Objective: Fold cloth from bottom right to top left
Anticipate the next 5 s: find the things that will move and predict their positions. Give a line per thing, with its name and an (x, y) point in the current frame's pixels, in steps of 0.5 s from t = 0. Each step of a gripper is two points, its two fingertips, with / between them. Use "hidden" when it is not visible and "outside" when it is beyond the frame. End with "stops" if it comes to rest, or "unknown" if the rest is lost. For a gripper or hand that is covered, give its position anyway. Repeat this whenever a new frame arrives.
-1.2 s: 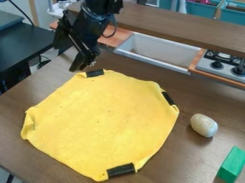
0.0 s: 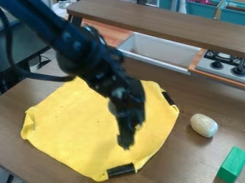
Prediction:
yellow cloth with black tape: (101, 121) (101, 121) (101, 122) (102, 124) (102, 125) (99, 119) (96, 113) (93, 108) (93, 104) (92, 100) (90, 94)
black robot gripper: (127, 149)/(121, 144) (130, 170)/(125, 164) (132, 182)/(128, 177) (132, 182)/(128, 180) (131, 182)/(128, 182) (122, 159)/(120, 157) (113, 136)/(111, 132) (104, 92)/(102, 90) (103, 77)/(100, 77) (102, 69)/(98, 69) (94, 64)/(90, 65)

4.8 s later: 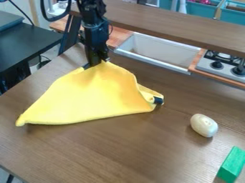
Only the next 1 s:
black robot gripper: (98, 65)/(94, 66) (91, 64)/(87, 65) (95, 69)/(88, 70)

